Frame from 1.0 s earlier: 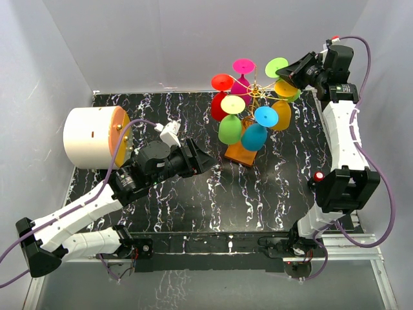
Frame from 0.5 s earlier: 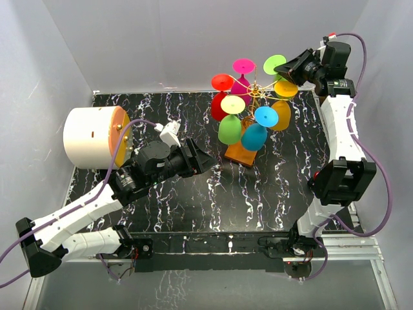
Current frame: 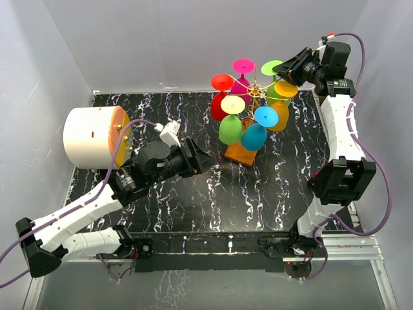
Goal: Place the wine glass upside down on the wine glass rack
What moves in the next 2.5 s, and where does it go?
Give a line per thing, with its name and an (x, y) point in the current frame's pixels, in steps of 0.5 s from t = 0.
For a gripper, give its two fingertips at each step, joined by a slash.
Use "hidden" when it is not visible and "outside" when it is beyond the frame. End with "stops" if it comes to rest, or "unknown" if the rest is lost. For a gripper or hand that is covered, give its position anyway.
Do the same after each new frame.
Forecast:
robot's left gripper: (204, 163)/(217, 160) (204, 163)/(217, 160) (201, 165)/(216, 160) (184, 162)/(206, 158) (161, 148)/(186, 149) (141, 133)/(169, 138)
robot's right gripper: (274, 68)/(276, 71) (275, 66)/(278, 71) (280, 64)/(287, 72) (292, 63)/(309, 75) (300, 137)/(321, 149) (325, 147)/(351, 159)

